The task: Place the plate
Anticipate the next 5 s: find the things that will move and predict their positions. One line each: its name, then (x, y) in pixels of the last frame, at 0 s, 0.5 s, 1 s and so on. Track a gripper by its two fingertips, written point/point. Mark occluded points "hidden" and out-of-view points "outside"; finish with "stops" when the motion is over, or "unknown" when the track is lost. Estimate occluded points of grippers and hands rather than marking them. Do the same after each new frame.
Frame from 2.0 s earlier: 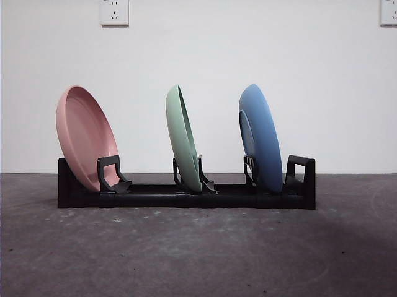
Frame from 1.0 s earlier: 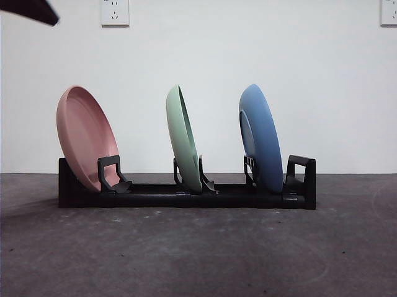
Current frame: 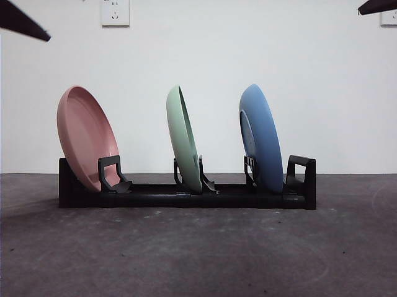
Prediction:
blue plate: (261, 139) (261, 139) (261, 139) (261, 139) (261, 139) (266, 122) (287, 47) (299, 28) (286, 93) (226, 144) (194, 202)
left gripper: (49, 39)/(84, 0) (26, 43)/(60, 0) (3, 11)/(37, 0) outside outside outside outside outside outside outside outside
right gripper: (332, 0)/(359, 11) (318, 0)/(346, 15) (275, 5)/(305, 39) (239, 34)/(270, 75) (235, 81)/(260, 101) (244, 93)/(254, 94) outside outside (244, 39)/(256, 28) (174, 136)/(191, 121) (139, 221)/(152, 203)

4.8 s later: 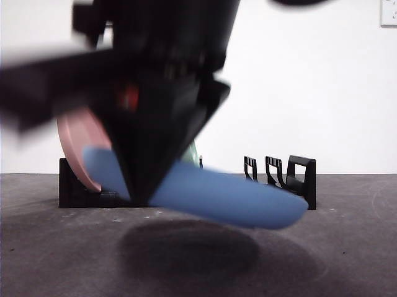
blue plate: (195, 189) (194, 226) (192, 243) (192, 249) stops
pink plate: (87, 139) (87, 139) (87, 139) (87, 139) (87, 139) (87, 139) (87, 139) (87, 139) (87, 139) (86, 138) (83, 128)
left gripper: outside outside outside outside (23, 52)/(86, 23) (32, 55)/(90, 54) (44, 70)/(97, 91) (53, 85)/(90, 103) (61, 92)/(79, 102) (64, 93)/(72, 98) (62, 79)/(69, 85)
right gripper: (140, 204)/(154, 187) (137, 249)/(150, 231) (183, 157)/(214, 158) (263, 43)/(293, 69) outside outside outside outside outside outside outside

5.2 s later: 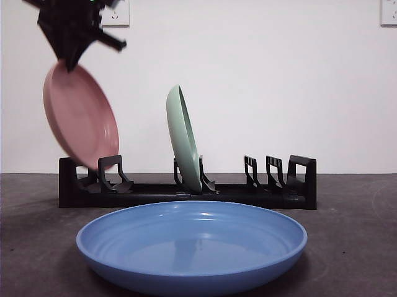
pink plate: (81, 115) (97, 48) (127, 0) hidden (137, 74) (174, 189) (194, 221) (190, 234) stops
left gripper: (62, 66)/(69, 72) (60, 9)/(65, 15) outside outside outside (105, 169)/(114, 166) (117, 197)/(134, 191) (90, 181)/(144, 157) (61, 97)/(122, 60) outside outside
right gripper: outside outside outside outside outside outside outside outside outside (323, 0)/(349, 15) (237, 2)/(264, 18)

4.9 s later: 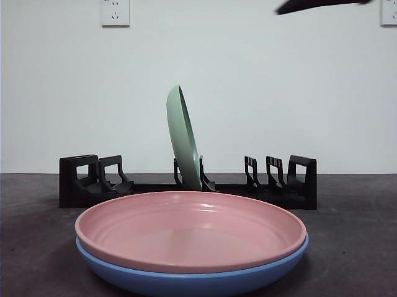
green plate: (184, 139) (184, 139) (184, 139) (184, 139) (189, 126) (225, 51) (279, 3) (277, 7) (224, 61) (203, 146) (193, 191)
right gripper: (249, 0)/(277, 12) (188, 9)/(216, 42) (164, 63)/(192, 91) (167, 88)/(181, 99) (167, 92)/(176, 93) outside outside outside outside (144, 134)/(157, 121) (126, 196)/(145, 177)

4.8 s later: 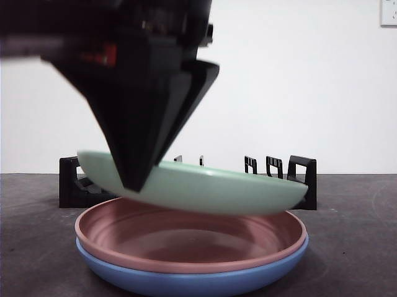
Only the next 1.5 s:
green plate: (192, 183) (193, 205) (194, 225) (194, 225)
right gripper: (132, 190)/(144, 174) (115, 206)/(146, 182) (103, 215)/(152, 184) (195, 72)/(249, 74)

